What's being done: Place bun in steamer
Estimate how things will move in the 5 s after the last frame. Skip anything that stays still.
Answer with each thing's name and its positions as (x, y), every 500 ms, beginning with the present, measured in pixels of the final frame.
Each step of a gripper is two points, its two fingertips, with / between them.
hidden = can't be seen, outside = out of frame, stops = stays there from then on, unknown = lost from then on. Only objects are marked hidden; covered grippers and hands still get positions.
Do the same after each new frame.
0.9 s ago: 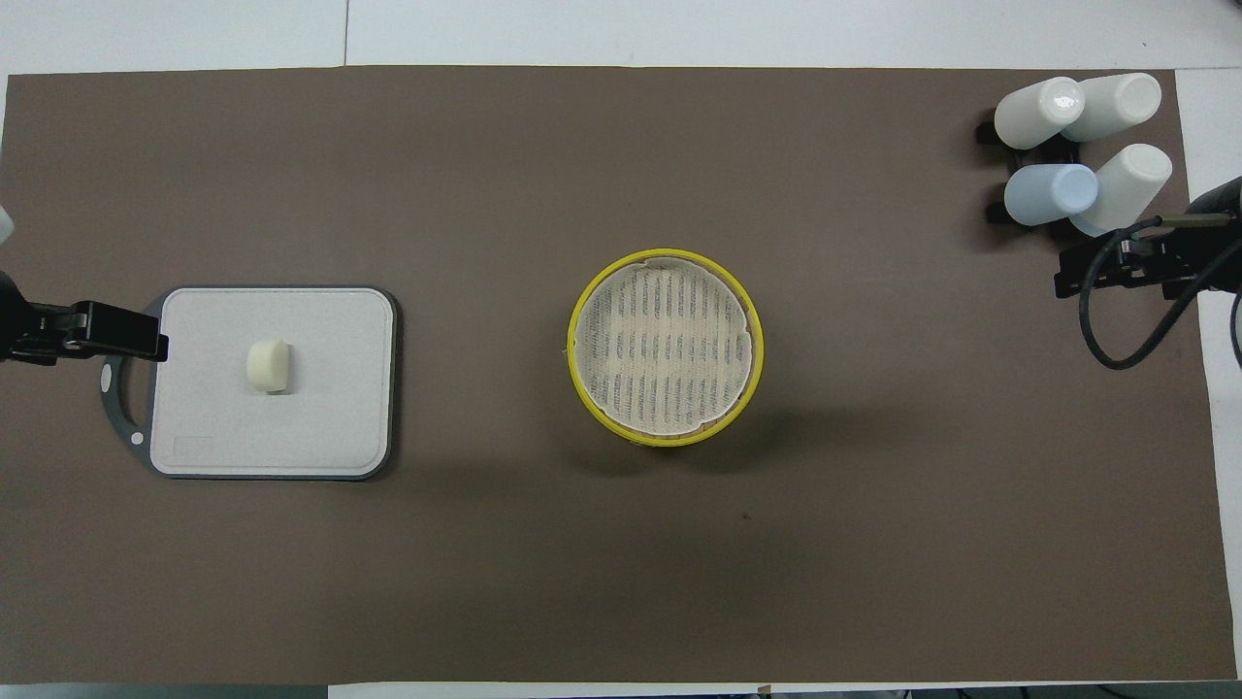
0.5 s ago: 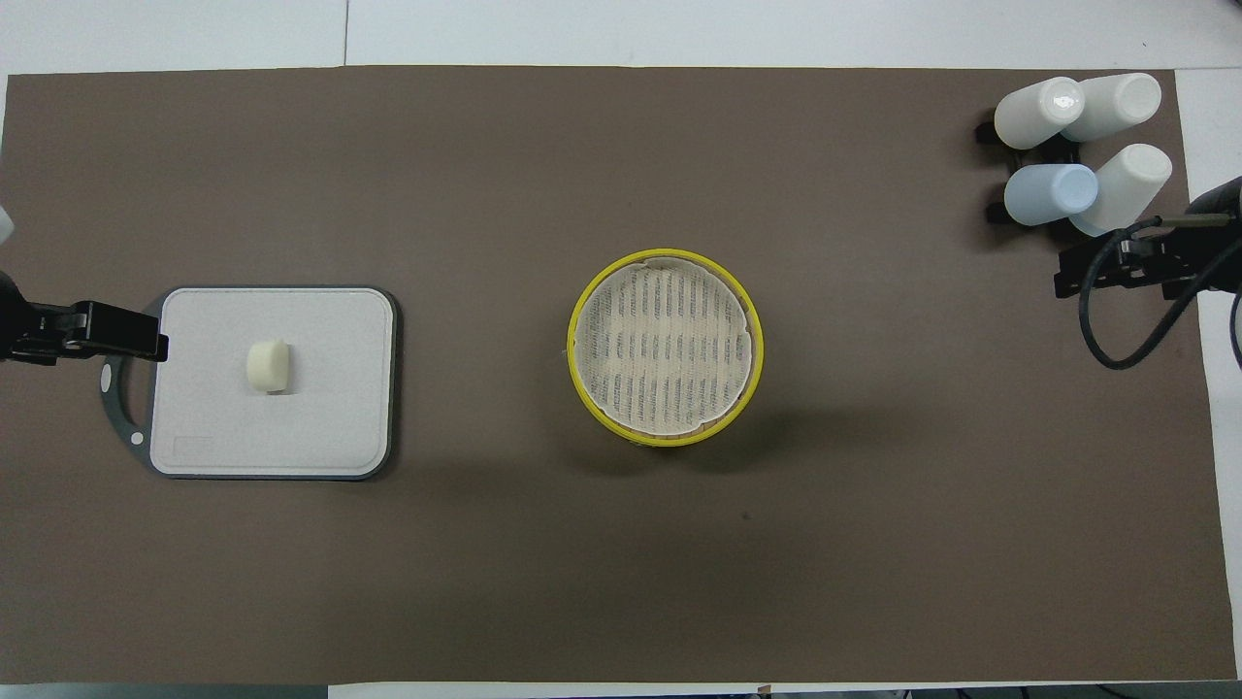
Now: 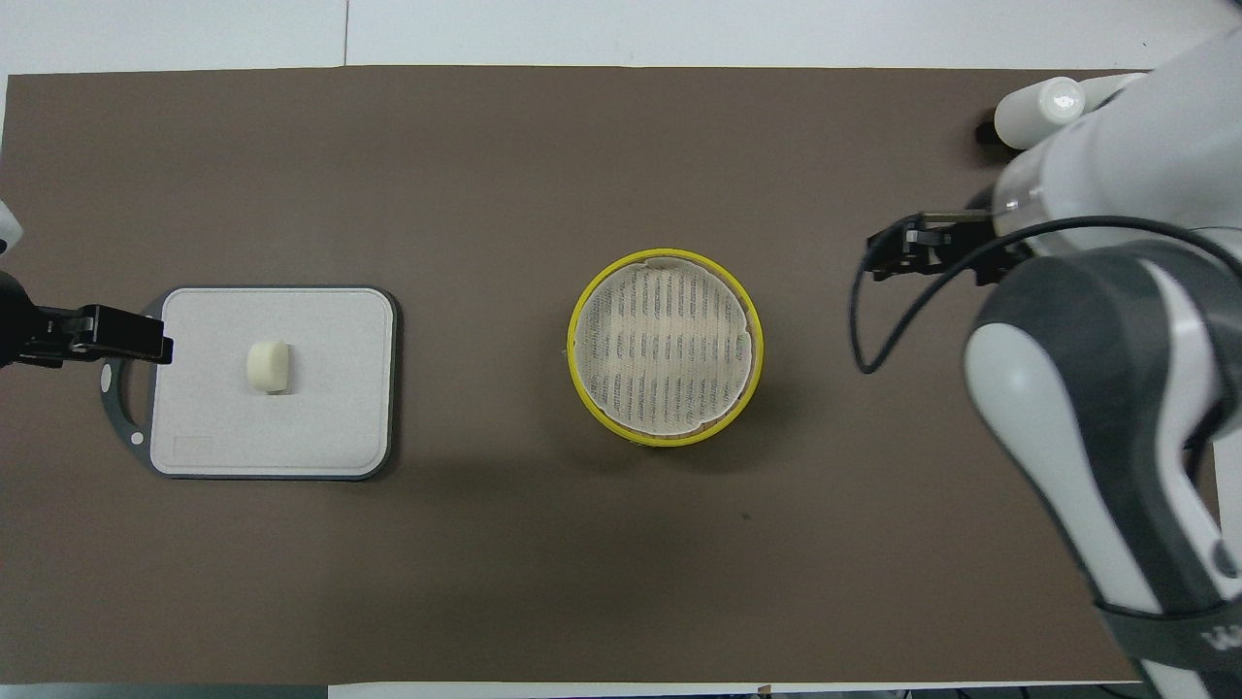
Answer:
small white bun: (270, 365) (270, 365) (270, 365) (271, 364) (272, 357) (311, 330) (517, 303) hidden hidden hidden (658, 348)
yellow-rimmed woven steamer lid: (666, 346) (666, 346) (666, 346) (666, 346) (678, 337) (781, 277) (960, 215) (1002, 206) (1010, 206) hidden hidden
robot's left gripper: (160, 349)/(57, 354) (265, 389)/(189, 385) (304, 381)/(236, 376) (298, 371)/(258, 368) (282, 370)/(266, 368) (290, 333)/(272, 333) (509, 286)/(491, 294) (667, 347)/(650, 351) (679, 349)/(645, 357) (675, 334)/(606, 353) (451, 283)/(367, 309)
robot's right gripper: (966, 275)/(872, 271) (660, 341)/(575, 328) (594, 348)/(516, 341) (591, 353)/(522, 347) (577, 347)/(555, 345) (678, 264)/(670, 264) (893, 198)/(885, 199) (917, 195)/(910, 195) (929, 192)/(922, 192) (899, 193)/(891, 193) (734, 230)/(727, 229)

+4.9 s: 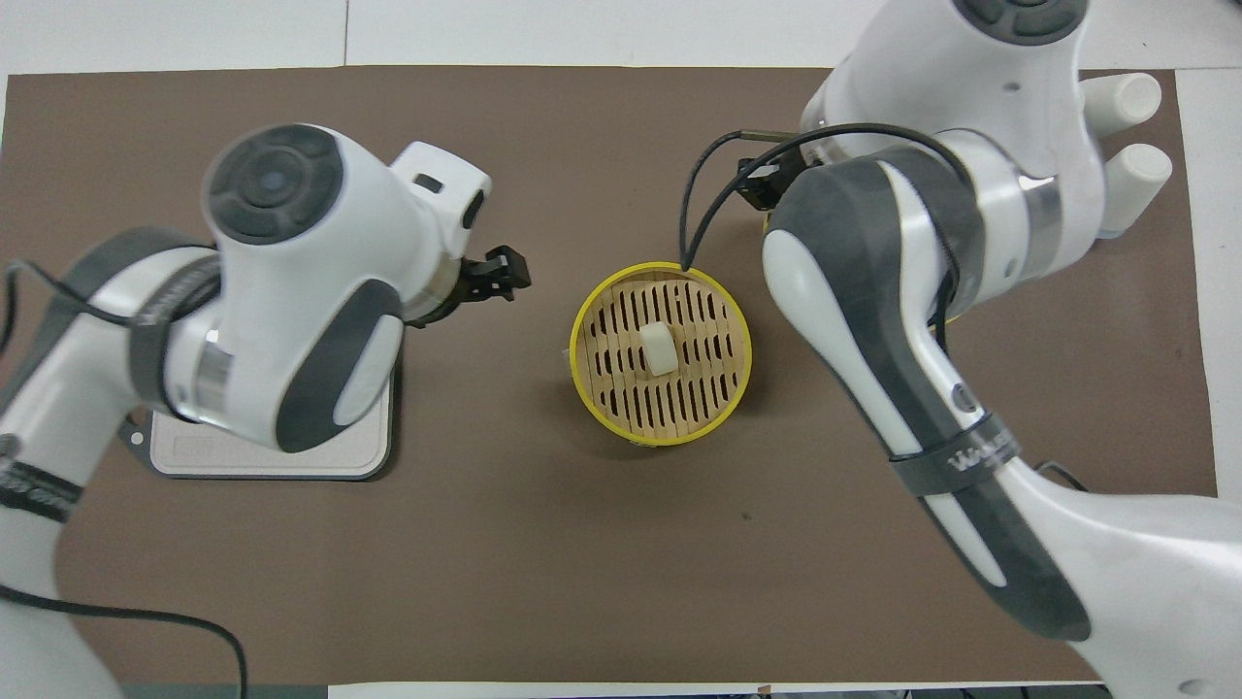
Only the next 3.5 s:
yellow-rimmed woven steamer lid: hidden (689, 336) (672, 338) (664, 347) stops
robot's left gripper: (495, 287)/(414, 313) (237, 303)/(143, 320) (161, 346)/(58, 355) (148, 349)/(40, 351) (153, 344)/(50, 349) stops
robot's right gripper: (769, 220)/(762, 218) (586, 323)/(579, 321) (580, 324)/(573, 323) (573, 336)/(567, 335) (588, 337)/(564, 334) (751, 267)/(666, 268) (1034, 241)/(936, 252) (1138, 293)/(1036, 295)

